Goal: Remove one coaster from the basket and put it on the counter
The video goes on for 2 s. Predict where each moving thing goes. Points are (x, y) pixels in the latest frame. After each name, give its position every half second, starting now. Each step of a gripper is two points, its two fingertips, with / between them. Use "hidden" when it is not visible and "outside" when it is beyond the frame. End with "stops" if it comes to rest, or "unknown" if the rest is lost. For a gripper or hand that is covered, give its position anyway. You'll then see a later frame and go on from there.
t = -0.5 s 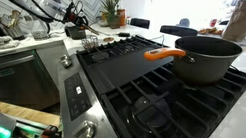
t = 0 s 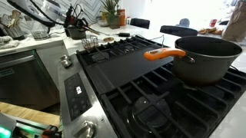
gripper: (92, 29)/(91, 31) (92, 34)/(92, 35) (93, 35)/(91, 38) (90, 29)/(86, 36) (86, 27)/(80, 33)

